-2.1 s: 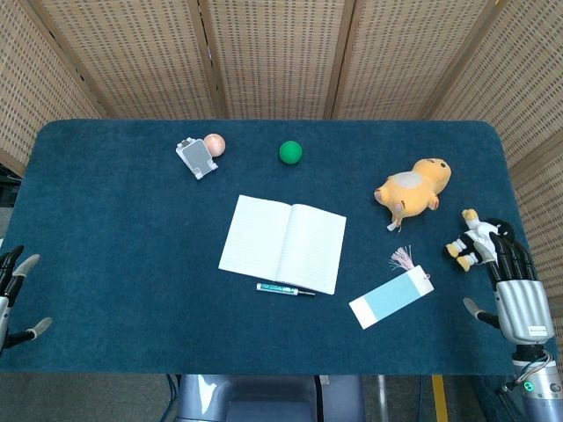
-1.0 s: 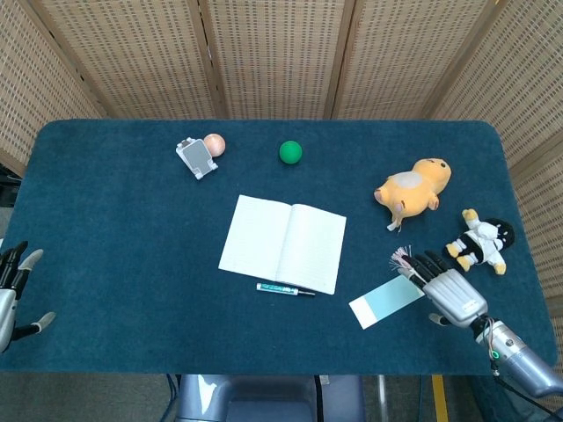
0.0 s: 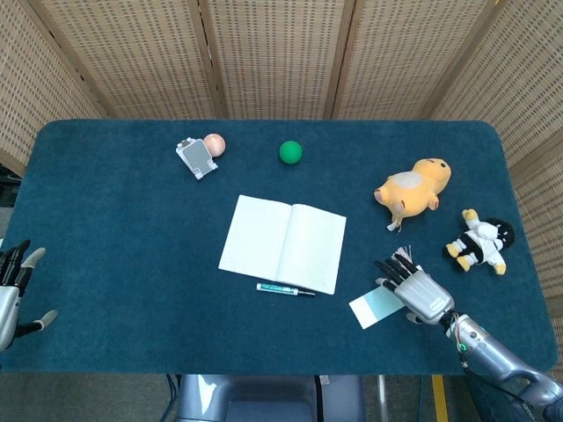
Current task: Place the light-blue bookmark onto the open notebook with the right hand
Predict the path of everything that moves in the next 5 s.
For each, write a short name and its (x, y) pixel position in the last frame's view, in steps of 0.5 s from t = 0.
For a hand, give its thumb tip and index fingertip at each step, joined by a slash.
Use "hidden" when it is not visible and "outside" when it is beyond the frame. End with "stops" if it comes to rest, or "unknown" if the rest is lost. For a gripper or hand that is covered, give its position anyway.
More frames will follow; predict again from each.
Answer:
light-blue bookmark with pink tassel: (391, 297) (391, 297) (391, 297) (391, 297) (391, 297) (392, 298) (391, 298) (386, 294) (372, 271) (341, 229) (309, 205)
left robot hand: (57, 311)/(46, 249) (58, 311)/(47, 249) (58, 311)/(47, 248) (57, 310)/(46, 248) (59, 311)/(47, 249) (59, 311)/(48, 249) (59, 311)/(48, 249) (58, 311)/(47, 249) (55, 310)/(43, 247) (52, 306)/(38, 242) (47, 296)/(30, 233)
right robot hand: (406, 315)/(376, 280) (405, 313)/(375, 280) (403, 312)/(373, 281) (401, 312)/(372, 281) (399, 312)/(372, 283) (395, 312)/(372, 286) (392, 310)/(372, 289) (389, 307)/(370, 286) (376, 285)/(355, 264) (342, 244)/(319, 224) (304, 221)/(281, 203)

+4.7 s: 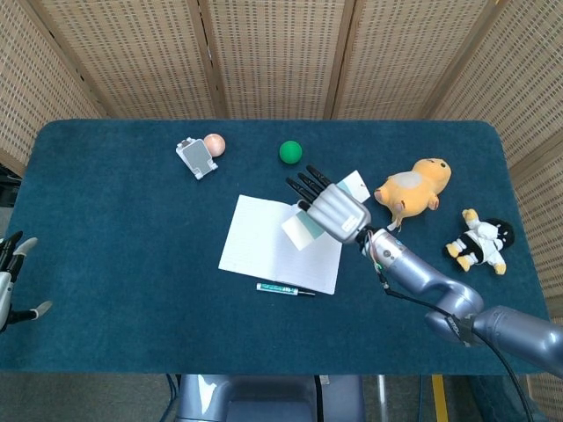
light-blue bookmark with pink tassel: (325, 210) (298, 202) (284, 222) (273, 229) (266, 233) (262, 235) (262, 235) (262, 235) (262, 235) (266, 234) (271, 234)
left robot hand: (51, 302)/(37, 239) (45, 292)/(25, 229) (46, 288)/(26, 228) (44, 289)/(25, 228) (45, 290)/(26, 228) (47, 290)/(29, 229) (49, 290)/(33, 229) (51, 291)/(35, 229) stops
right robot hand: (324, 224)/(301, 206) (291, 219)/(267, 200) (278, 244)/(254, 227) (269, 253)/(240, 246) (268, 253)/(238, 245) (268, 254)/(239, 240) (276, 258)/(252, 241) (282, 265)/(260, 254) (275, 268)/(252, 257) (277, 269)/(255, 257) (283, 268)/(260, 257)

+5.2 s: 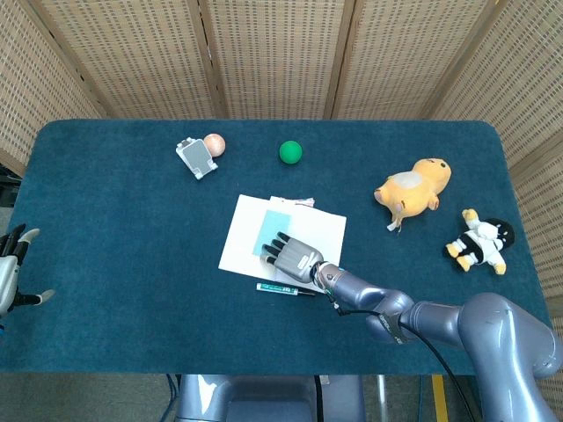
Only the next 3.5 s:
right robot hand: (284, 268)/(261, 257) (281, 269)/(258, 258) (284, 270)/(260, 258) (284, 271)/(261, 259) (284, 271)/(261, 260) (281, 271)/(256, 254) (319, 264)/(294, 227) (381, 255)/(364, 200)

